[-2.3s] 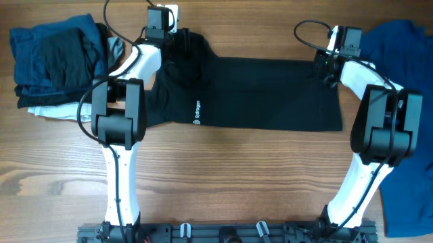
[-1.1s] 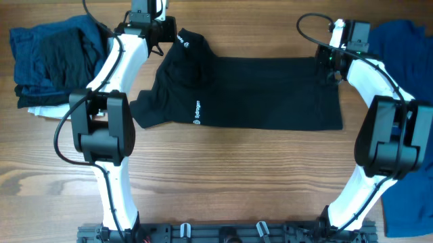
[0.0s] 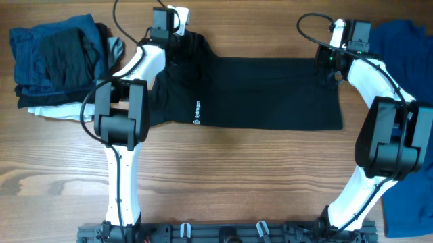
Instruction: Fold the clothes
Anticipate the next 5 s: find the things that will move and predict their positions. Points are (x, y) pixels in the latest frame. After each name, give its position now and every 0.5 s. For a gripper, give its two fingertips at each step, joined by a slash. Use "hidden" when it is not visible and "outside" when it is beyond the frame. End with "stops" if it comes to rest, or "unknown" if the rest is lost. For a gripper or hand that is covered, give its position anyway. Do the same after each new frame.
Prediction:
black shirt with white logo: (237, 90) (237, 90) (237, 92) (236, 98) (235, 104) (234, 108) stops
robot's left gripper: (181, 37)/(197, 40) (182, 38)/(186, 39) (181, 33)/(181, 33) (173, 50)/(173, 50) (162, 82)/(162, 82) (159, 93)/(159, 93) (152, 102)/(165, 100) (153, 62)/(159, 60) (201, 76)/(201, 76) (217, 78)/(217, 78) (213, 88)/(213, 88)
robot's right gripper: (323, 55)/(324, 55) (323, 55)/(324, 55) (322, 58)/(323, 58) (327, 63)/(327, 63) (326, 94)/(327, 94) (328, 100)/(328, 100) (323, 98)/(333, 101) (318, 82)/(320, 82) (284, 92)/(284, 92) (285, 103)/(285, 103) (286, 121)/(286, 121)

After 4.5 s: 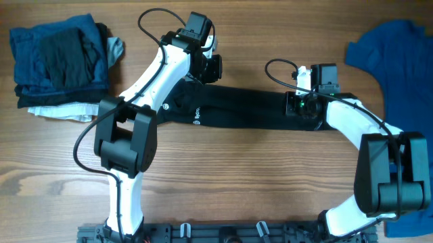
black shirt with white logo: (234, 108) (235, 111) (235, 113) (235, 115) (235, 115) (235, 115) (235, 115) (236, 116) (237, 117) (236, 115) (234, 112)
robot's left gripper: (217, 78)/(217, 78) (213, 88)/(213, 88) (213, 88)/(213, 88) (214, 86)/(214, 86) (214, 86)/(214, 86) (214, 85)/(214, 85) (214, 85)/(214, 85) (213, 84)/(213, 84) (215, 93)/(215, 93) (190, 114)/(190, 114) (176, 123)/(176, 123)
robot's right gripper: (285, 103)/(285, 103) (286, 121)/(286, 121) (289, 123)/(289, 123) (295, 113)/(295, 113) (297, 140)/(297, 140) (299, 127)/(299, 127) (306, 140)/(306, 140) (314, 156)/(314, 156) (313, 131)/(313, 131) (313, 128)/(313, 128) (313, 113)/(313, 113)

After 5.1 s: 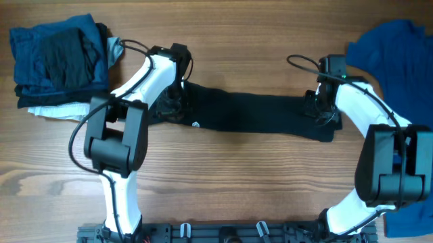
black shirt with white logo: (234, 111) (234, 111) (234, 111) (234, 111) (235, 111) (248, 101) (243, 101) (238, 101) (234, 101) (233, 101) (231, 101)
robot's left gripper: (179, 118)/(179, 118) (176, 86)/(182, 85) (174, 79)/(184, 77) (174, 77)/(184, 75) (174, 76)/(181, 75) (143, 75)/(150, 72) (122, 72)/(131, 67) (122, 72)/(131, 67) (122, 72)/(131, 67) (123, 73)/(133, 67) (155, 62)/(155, 62)
robot's right gripper: (314, 112)/(314, 112) (325, 104)/(344, 111) (327, 108)/(349, 113) (320, 112)/(339, 116) (328, 114)/(328, 114) (356, 92)/(357, 92) (357, 76)/(358, 76) (287, 74)/(288, 75) (252, 90)/(252, 90) (253, 84)/(269, 86) (265, 96)/(265, 96)

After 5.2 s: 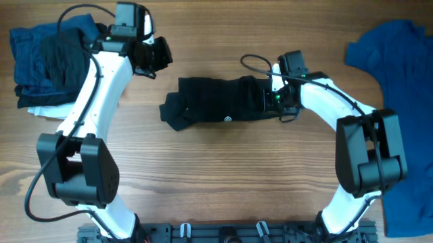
robot's left gripper: (167, 59)/(167, 59) (201, 56)/(201, 56) (245, 77)/(245, 77) (256, 89)/(256, 88) (237, 92)/(237, 92) (246, 84)/(247, 85) (238, 113)/(238, 113) (236, 91)/(236, 91) (228, 92)/(230, 92) stops
robot's right gripper: (265, 108)/(265, 108) (278, 87)/(278, 87) (292, 92)/(293, 92) (284, 102)/(284, 102) (284, 102)/(284, 102) (284, 102)/(284, 102) (284, 102)/(284, 102) (283, 103)/(290, 104) (287, 96)/(305, 97) (282, 103)/(293, 103) (283, 101)/(284, 101)

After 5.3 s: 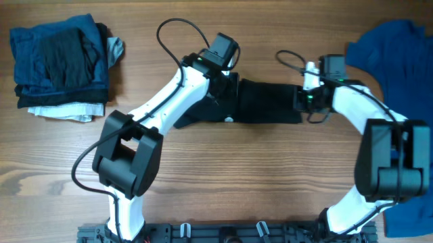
black shirt with white logo: (235, 103) (251, 103) (258, 103) (258, 103) (258, 103) (258, 103) (258, 103) (260, 99) (262, 93) (255, 94) (248, 94)
robot's left gripper: (231, 90)/(231, 90) (261, 95)/(262, 95) (260, 117)/(260, 117) (265, 106)/(265, 106) (265, 98)/(265, 98) (263, 98)/(263, 98) (263, 86)/(264, 86) (265, 85)/(265, 85) (199, 24)/(199, 24) (158, 42)/(158, 42) (157, 50)/(157, 50)
robot's right gripper: (296, 103)/(297, 103) (316, 99)/(317, 99) (316, 100)/(317, 100) (316, 101)/(317, 101) (316, 101)/(317, 102) (316, 102)/(317, 102) (316, 102)/(317, 102) (316, 100)/(317, 100) (325, 81)/(326, 82) (300, 73)/(301, 73) (257, 81)/(258, 81)

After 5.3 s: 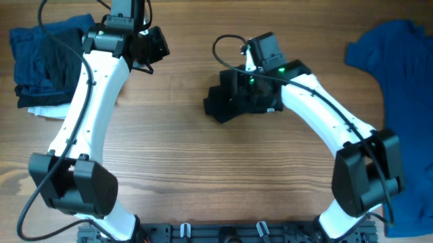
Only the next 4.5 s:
robot's left gripper: (157, 51)/(157, 51) (159, 54)/(159, 54) (157, 54)/(162, 52) (191, 49)/(192, 49) (237, 73)/(238, 73) (224, 81)/(224, 81) (221, 65)/(223, 65) (215, 87)/(216, 87) (209, 106)/(209, 106) (206, 74)/(208, 74)
robot's right gripper: (237, 83)/(238, 83) (228, 88)/(228, 89) (201, 81)/(224, 81) (281, 57)/(304, 66) (298, 60)/(327, 71) stops

